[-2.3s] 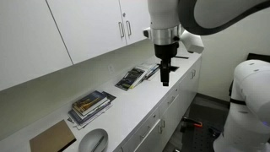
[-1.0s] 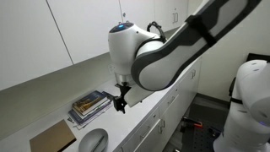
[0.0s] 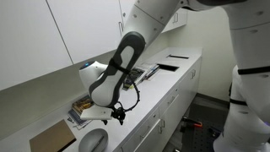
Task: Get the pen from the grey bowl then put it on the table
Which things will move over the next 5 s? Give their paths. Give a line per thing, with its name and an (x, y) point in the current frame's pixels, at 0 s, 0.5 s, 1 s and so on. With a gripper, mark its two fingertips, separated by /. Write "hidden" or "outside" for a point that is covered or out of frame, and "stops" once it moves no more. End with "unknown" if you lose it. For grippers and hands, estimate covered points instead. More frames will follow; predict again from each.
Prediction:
gripper: (121, 123)/(106, 123) (120, 126)/(106, 126) (119, 128)/(104, 128) (112, 132)/(98, 131) (103, 141)/(93, 139) (98, 145)/(94, 143) (98, 147)/(93, 146) (95, 148)/(95, 148) (91, 147)/(91, 147) (92, 147)/(89, 146) (99, 150)/(89, 148)

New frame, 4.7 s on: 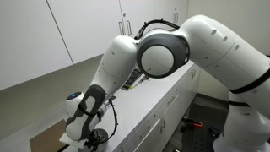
dark pen: (97, 144) (97, 144) (96, 144) (91, 141) (88, 136) hidden hidden hidden hidden hidden hidden
gripper: (95, 149)/(90, 147) (98, 150)/(89, 149) outside/(92, 150) (90, 145)/(88, 145) (83, 144)/(82, 144) outside outside outside outside outside outside

